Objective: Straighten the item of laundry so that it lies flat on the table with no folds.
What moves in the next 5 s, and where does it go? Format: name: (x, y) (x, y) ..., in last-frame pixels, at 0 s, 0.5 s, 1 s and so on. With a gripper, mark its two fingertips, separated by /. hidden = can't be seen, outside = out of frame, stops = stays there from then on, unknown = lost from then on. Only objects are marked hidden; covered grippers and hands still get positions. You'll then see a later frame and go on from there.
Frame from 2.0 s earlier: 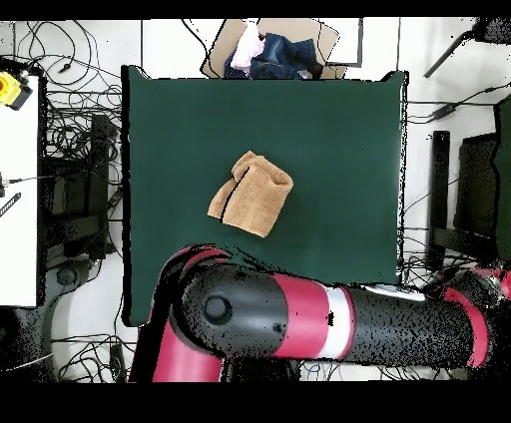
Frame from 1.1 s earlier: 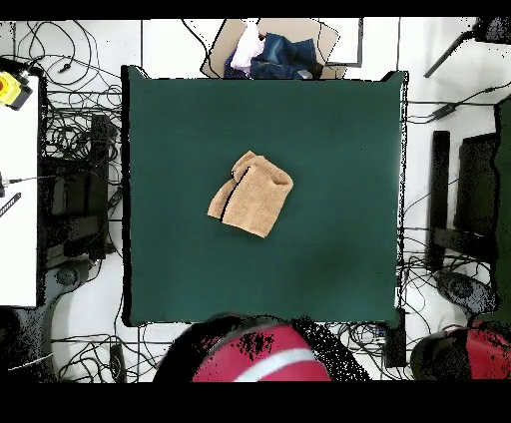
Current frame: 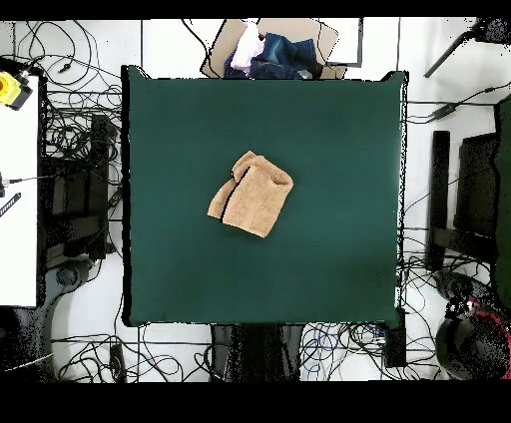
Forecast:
gripper: (474, 302)/(492, 310) (431, 286)/(448, 292) (393, 272)/(409, 277) (368, 268)/(383, 272) (336, 259)/(350, 262) (295, 256)/(310, 257) (263, 267)/(277, 266) (242, 274)/(256, 274) (245, 272)/(259, 274) (246, 277)/(259, 279) (245, 284)/(258, 285)

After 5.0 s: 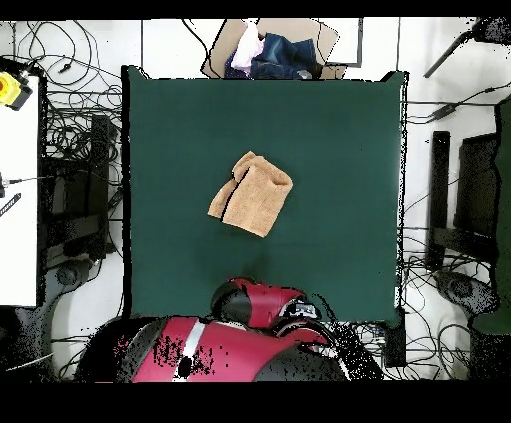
gripper: (245, 284)/(258, 285) (247, 275)/(261, 277) (249, 253)/(262, 255) (246, 228)/(259, 230) (246, 228)/(259, 230) (246, 228)/(259, 230) (246, 228)/(259, 229) (243, 226)/(256, 227) (238, 215)/(251, 216) (236, 207)/(250, 209) (232, 204)/(246, 206)

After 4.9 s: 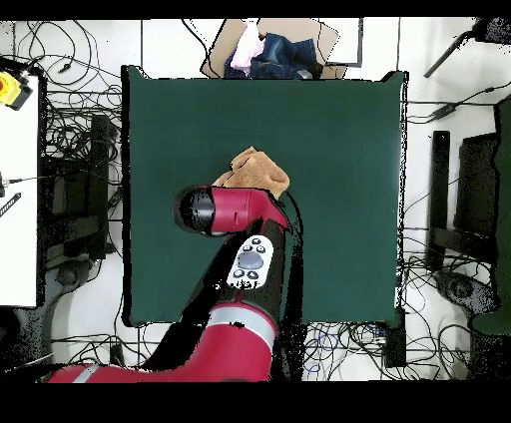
tan towel: (247, 188) (246, 189) (247, 190) (247, 191) (248, 192) (248, 192) (247, 192) (247, 192) (248, 193) (286, 218) (351, 254)
gripper: (233, 204)/(247, 206) (229, 207)/(243, 208) (235, 215)/(248, 216) (243, 222)/(255, 223) (249, 226)/(262, 227) (255, 228)/(268, 229) (262, 227)/(262, 227) (262, 227)/(262, 227) (265, 227)/(265, 227) (308, 240)/(308, 240) (386, 277)/(386, 277)

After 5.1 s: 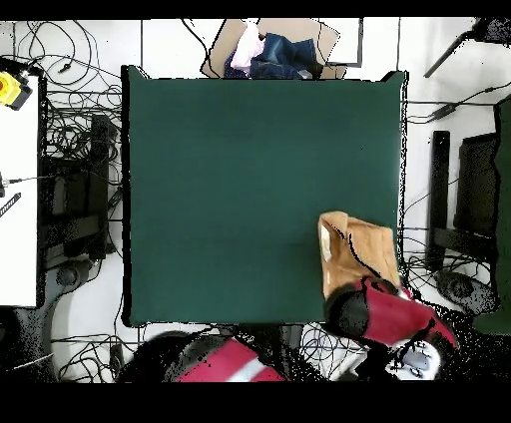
tan towel: (358, 258) (366, 276) (368, 281) (357, 278) (351, 265) (353, 259) (354, 254) (347, 248) (332, 272) (337, 277) (340, 269)
gripper: (400, 290)/(400, 290) (404, 321)/(404, 321) (387, 313)/(387, 313) (370, 302)/(370, 302) (364, 279)/(364, 279) (369, 274)/(369, 274) (367, 267)/(367, 267) (359, 262)/(359, 262) (362, 297)/(362, 297) (375, 314)/(375, 314) (387, 315)/(387, 315)

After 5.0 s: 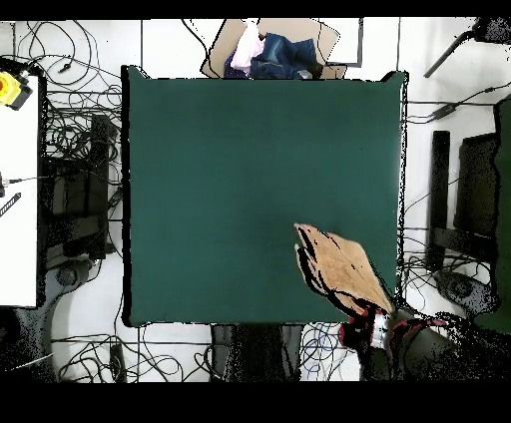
tan towel: (340, 269) (363, 283) (334, 249) (331, 194) (324, 199) (325, 204) (326, 205) (326, 205) (326, 205) (327, 207) (332, 215)
gripper: (387, 315)/(387, 315) (392, 318)/(392, 318) (382, 257)/(382, 257) (332, 222)/(332, 222) (317, 235)/(317, 235) (319, 244)/(319, 244) (307, 239)/(307, 239) (295, 237)/(295, 237) (288, 233)/(288, 233) (298, 243)/(298, 243) (339, 259)/(339, 259)

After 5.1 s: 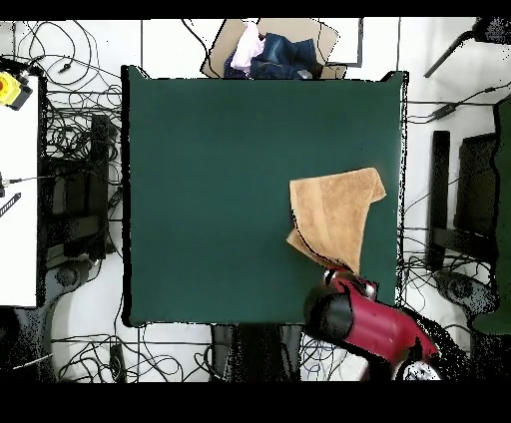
tan towel: (334, 217) (342, 240) (339, 244) (339, 247) stops
gripper: (360, 279)/(360, 279) (364, 299)/(364, 299) (351, 293)/(351, 293) (336, 287)/(352, 290) (334, 285)/(350, 288) (338, 284)/(354, 287) (341, 271)/(355, 277) (338, 249)/(353, 255) (331, 242)/(345, 248) (328, 240)/(343, 245) (318, 236)/(332, 241)

